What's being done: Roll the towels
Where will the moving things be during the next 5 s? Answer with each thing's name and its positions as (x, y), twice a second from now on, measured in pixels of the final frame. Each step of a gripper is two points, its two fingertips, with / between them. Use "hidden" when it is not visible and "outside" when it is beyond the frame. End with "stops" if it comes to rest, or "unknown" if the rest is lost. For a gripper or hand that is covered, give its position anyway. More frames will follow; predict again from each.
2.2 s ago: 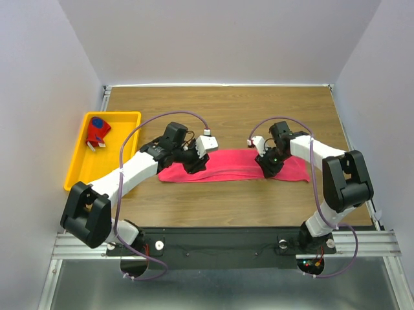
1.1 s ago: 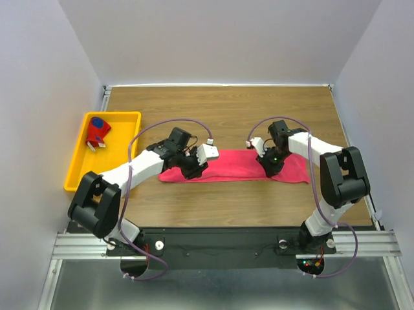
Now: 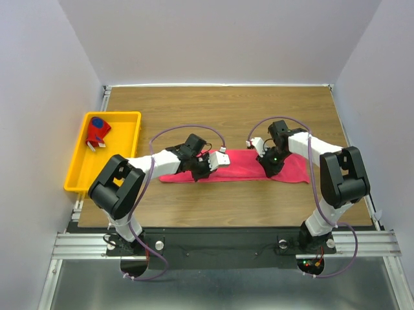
pink towel: (234, 166) (234, 166) (234, 166) (234, 167) (234, 167) (234, 167) (246, 162) (237, 165) (233, 165) (228, 165) (226, 165)
robot's left gripper: (209, 177)/(209, 177) (208, 176)/(209, 178) (209, 177)/(209, 177) (206, 183)/(206, 183) (196, 164)/(198, 168) (189, 174)/(192, 176) (202, 129)/(205, 131) (196, 120)/(202, 124) (217, 138)/(221, 141) (213, 122)/(219, 125) (188, 104)/(202, 121)
robot's right gripper: (267, 177)/(268, 176) (267, 177)/(268, 176) (267, 177)/(268, 176) (267, 177)/(268, 176) (266, 169)/(270, 162) (287, 169)/(288, 168) (271, 194)/(272, 192) (251, 185)/(252, 182) (265, 195)/(266, 194) (245, 207)/(247, 205) (237, 176)/(239, 173)

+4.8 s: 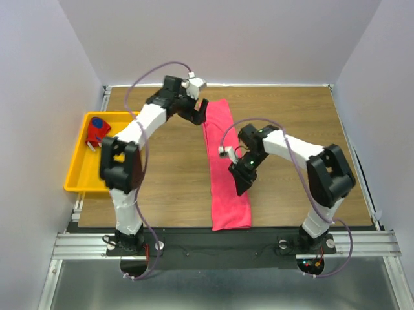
pink towel: (226, 165) (226, 165) (226, 165) (226, 167) (225, 162) (224, 155) (223, 152) stops
robot's left gripper: (192, 111)/(207, 121) (214, 183)/(215, 199) (228, 218)/(224, 234) (232, 225)/(231, 226) (235, 214)/(235, 214) (230, 182)/(230, 182) (230, 171)/(230, 171) (227, 169)/(227, 171) (216, 151)/(220, 161) (217, 150)/(223, 167) (219, 165)/(219, 167)
robot's right gripper: (238, 195)/(240, 191) (238, 174)/(241, 173) (249, 162)/(251, 161) (251, 161)/(254, 160) (252, 161)/(255, 160) (257, 153)/(265, 152) (258, 155)/(266, 153) (258, 155)/(266, 154) (259, 158)/(266, 157) (254, 162)/(259, 162) (254, 162)/(259, 162)

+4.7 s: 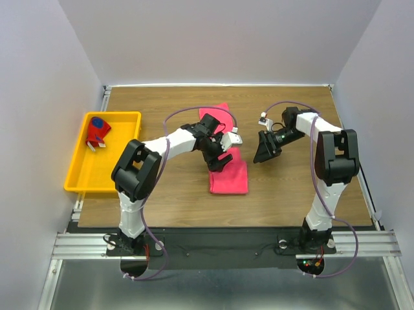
robot's left gripper: (217, 156)/(222, 171) (218, 166)/(218, 166) (215, 163)/(215, 163) (210, 157)/(215, 169) (192, 118)/(205, 138) (206, 181)/(208, 204) (217, 190)/(215, 206) (225, 180)/(223, 194) (223, 189)/(223, 191) (225, 196)/(225, 197) (221, 197)/(221, 197)
robot's right gripper: (254, 162)/(259, 162) (254, 162)/(259, 162) (254, 162)/(259, 162) (253, 162)/(258, 162) (236, 173)/(239, 172) (229, 193)/(232, 193) (234, 163)/(239, 161) (254, 140)/(267, 134) (270, 136)/(283, 129) (265, 170)/(273, 156) (241, 197)/(243, 177)

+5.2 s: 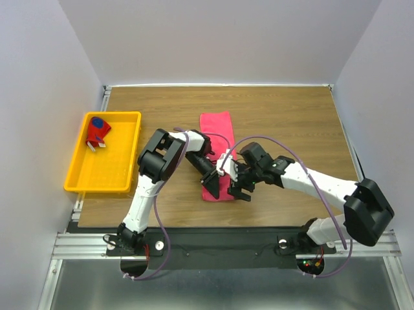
robot's left gripper: (219, 198)/(219, 198) (219, 197)/(219, 197) (214, 184)/(214, 187) (182, 158)/(185, 168) (205, 184)/(203, 202) (216, 192)/(214, 205) (217, 195)/(216, 196) (217, 199)/(217, 200) (217, 196)/(217, 197) (217, 194)/(217, 194) (216, 193)/(217, 193)
robot's right gripper: (233, 198)/(235, 179) (224, 202)/(225, 192) (224, 202)/(224, 200) (223, 197)/(224, 196) (223, 196)/(223, 196) (223, 196)/(223, 196) (224, 195)/(224, 195) (227, 175)/(231, 171) (246, 161)/(251, 148) (235, 200)/(237, 181) (225, 206)/(225, 189)

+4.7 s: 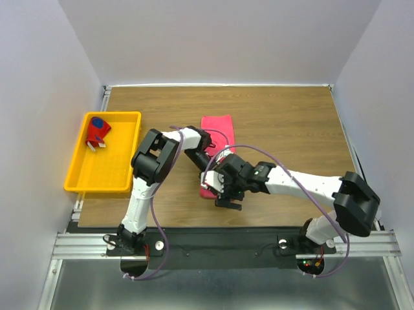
pink towel: (217, 158) (217, 157) (219, 159) (220, 162) (220, 163) (220, 162) (221, 162) (219, 163) (217, 164) stops
robot's left gripper: (217, 193)/(217, 193) (216, 192)/(216, 192) (201, 165)/(202, 169) (191, 170)/(194, 185) (214, 188)/(210, 205) (216, 192)/(216, 195) (220, 198)/(219, 200) (221, 194)/(221, 196) (216, 193)/(216, 193) (214, 192)/(214, 192) (188, 158)/(191, 169)
robot's right gripper: (226, 207)/(227, 186) (223, 197)/(223, 192) (225, 199)/(225, 197) (222, 198)/(222, 197) (221, 196)/(222, 196) (225, 194)/(225, 194) (243, 154)/(249, 150) (254, 176)/(262, 161) (227, 198)/(230, 176) (224, 198)/(224, 194) (220, 197)/(220, 196)

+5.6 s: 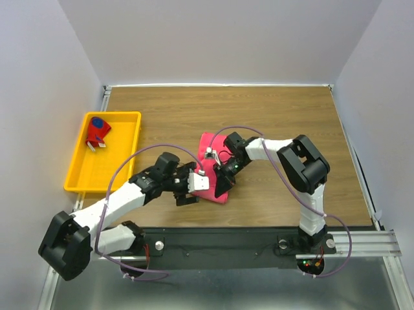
pink towel: (214, 167) (213, 169) (211, 165) (211, 163) (210, 162) (209, 162) (208, 163) (201, 167) (197, 172) stops
robot's left gripper: (194, 176)/(195, 198) (208, 186)/(204, 204) (210, 192)/(210, 195) (210, 185)/(210, 188) (208, 182)/(208, 184) (208, 182)/(208, 184) (204, 182)/(204, 183) (176, 149)/(180, 161) (180, 174)/(181, 194) (198, 184)/(196, 201) (199, 190)/(199, 195)
robot's right gripper: (216, 196)/(216, 195) (218, 197)/(218, 197) (222, 191)/(224, 190) (232, 165)/(238, 160) (234, 169)/(240, 156) (216, 188)/(218, 170) (215, 184)/(215, 183) (209, 188)/(209, 186) (204, 194)/(204, 193) (204, 195)/(205, 195) (208, 189)/(212, 189)

